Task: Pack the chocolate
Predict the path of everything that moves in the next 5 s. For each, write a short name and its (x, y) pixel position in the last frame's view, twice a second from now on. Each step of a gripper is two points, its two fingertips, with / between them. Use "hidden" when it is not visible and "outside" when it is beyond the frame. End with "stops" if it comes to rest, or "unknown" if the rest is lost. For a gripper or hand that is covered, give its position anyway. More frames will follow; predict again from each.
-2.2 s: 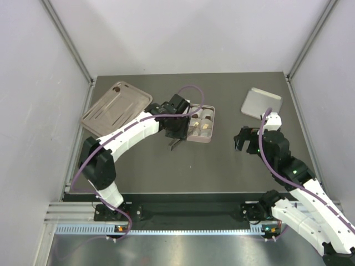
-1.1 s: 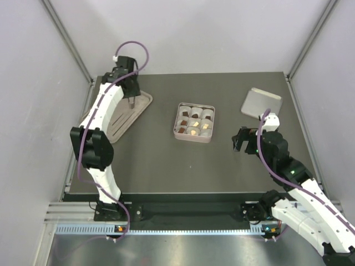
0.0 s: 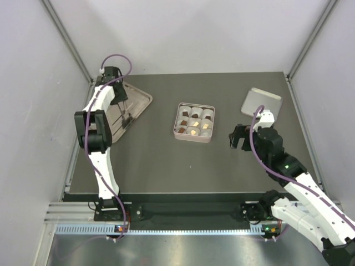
metal tongs: (120, 105) (121, 105) (121, 105) (119, 103) (130, 106) (169, 113) (189, 130) (195, 137) (194, 141) stops
round dark chocolate: hidden hidden hidden hidden hidden (181, 96) (204, 114) (209, 123) (208, 129) (207, 132) (207, 133)
robot's left gripper: (116, 103)/(123, 101) (117, 104)/(124, 101) (119, 106)/(124, 104) (117, 109)/(122, 107) (126, 111)/(131, 109) (169, 113)/(174, 114) (187, 133)/(193, 134) (192, 138)/(197, 140) (191, 142)/(196, 144) stops
robot's right gripper: (230, 135)/(251, 134) (230, 134)/(251, 133) (231, 134)/(252, 133) (232, 133)/(253, 133) (232, 134)/(253, 133) (235, 132)/(256, 132) (239, 135)/(261, 135) stops

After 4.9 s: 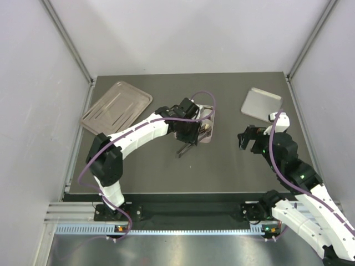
metal tongs: (194, 142) (193, 140) (192, 135) (157, 110) (149, 132) (152, 149) (158, 148) stops
robot's left gripper: (190, 143)/(196, 145) (190, 142)/(197, 144) (189, 137)/(196, 139) (156, 110)/(164, 110) (147, 140)/(155, 139) (147, 153)/(159, 151) (149, 152)/(165, 149) (153, 138)/(169, 136) (146, 142)/(163, 142) stops
robot's right gripper: (239, 134)/(261, 135) (239, 134)/(260, 135) (239, 134)/(260, 135) (237, 135)/(258, 136) (238, 136)/(259, 137) (235, 138)/(256, 140) (231, 136)/(252, 138) (242, 110)/(254, 113) (243, 102)/(249, 103) (242, 105)/(247, 106) (241, 106)/(246, 107)

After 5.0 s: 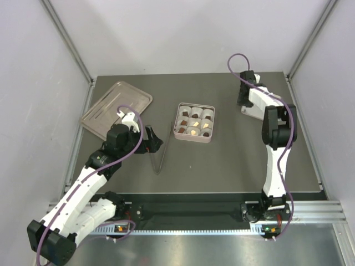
pink lid with rabbit picture: (261, 104) (259, 102) (237, 75) (202, 54) (180, 47) (171, 51) (164, 57) (160, 65) (164, 74) (169, 87) (176, 98)
robot's left gripper: (146, 142)/(162, 141) (145, 142)/(162, 141) (145, 129)/(162, 129) (152, 101)/(163, 100) (156, 80)/(155, 80) (159, 71)/(153, 65) (159, 61)/(151, 57) (159, 62)/(151, 58) (158, 69)/(154, 66) (162, 83)/(159, 80) (169, 96)/(167, 94)
robot's right gripper: (241, 106)/(246, 107) (242, 106)/(242, 106) (239, 76)/(239, 76) (192, 70)/(192, 70) (190, 58)/(190, 58) (183, 64)/(183, 65) (177, 66)/(177, 66) (177, 74)/(177, 74) (189, 76)/(189, 76) (190, 92)/(191, 95) (196, 106)/(199, 107)

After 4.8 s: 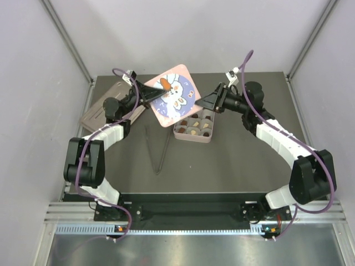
pink lid with rabbit picture: (173, 95) (180, 102) (187, 110) (194, 102) (193, 108) (192, 114) (192, 118) (194, 119) stops
robot's left gripper: (168, 93)/(166, 90) (172, 101)/(171, 99) (175, 99)/(172, 92) (159, 107)/(163, 99) (152, 110)/(159, 103) (152, 110)/(158, 104) (152, 110)/(158, 104) (152, 110)/(159, 104) (152, 110)/(159, 104) (161, 113)/(168, 108) (175, 115)/(181, 112)
robot's right gripper: (196, 102)/(199, 104) (196, 111)/(198, 111) (203, 118)/(203, 118) (210, 110)/(210, 111) (201, 117)/(202, 118) (202, 122)/(202, 123) (203, 125)/(204, 126) (205, 125)/(205, 127) (206, 127)/(206, 128) (206, 129)/(206, 130) (208, 129)/(209, 131)

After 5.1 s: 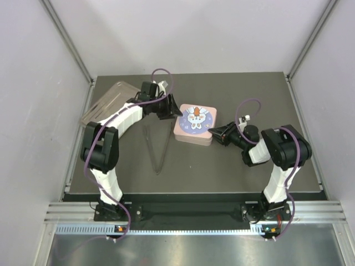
robot's left gripper: (175, 117)/(182, 114) (175, 120)/(181, 117) (179, 119)/(185, 118) (182, 118)/(187, 116) (175, 111)/(181, 110) (176, 115)/(182, 114) (179, 116)/(184, 115) (180, 116)/(185, 115) (180, 117)/(185, 116) stops
robot's right gripper: (209, 129)/(210, 131) (213, 129)/(214, 131) (216, 125)/(219, 129) (217, 126)/(221, 130) (218, 127)/(222, 131) (219, 127)/(223, 131) (218, 126)/(223, 130) (214, 121)/(220, 125) (214, 127)/(218, 129) stops

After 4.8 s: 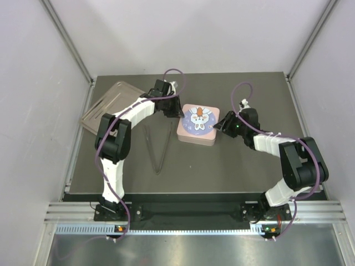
robot's left gripper: (181, 117)/(184, 116) (184, 118)/(187, 117) (182, 117)/(185, 116) (179, 112)/(184, 111) (185, 115)/(185, 115) (185, 114)/(185, 114) (158, 94)/(160, 93) (150, 115)/(155, 114) (141, 126)/(157, 127) (139, 141)/(154, 143) (140, 144)/(155, 146)
robot's right gripper: (214, 126)/(220, 129) (216, 128)/(219, 129) (215, 126)/(218, 128) (223, 121)/(226, 123) (208, 108)/(208, 109) (204, 112)/(204, 112) (175, 123)/(175, 123) (175, 130)/(175, 131) (202, 127)/(216, 123) (231, 144)/(250, 143) (235, 142)/(254, 142)

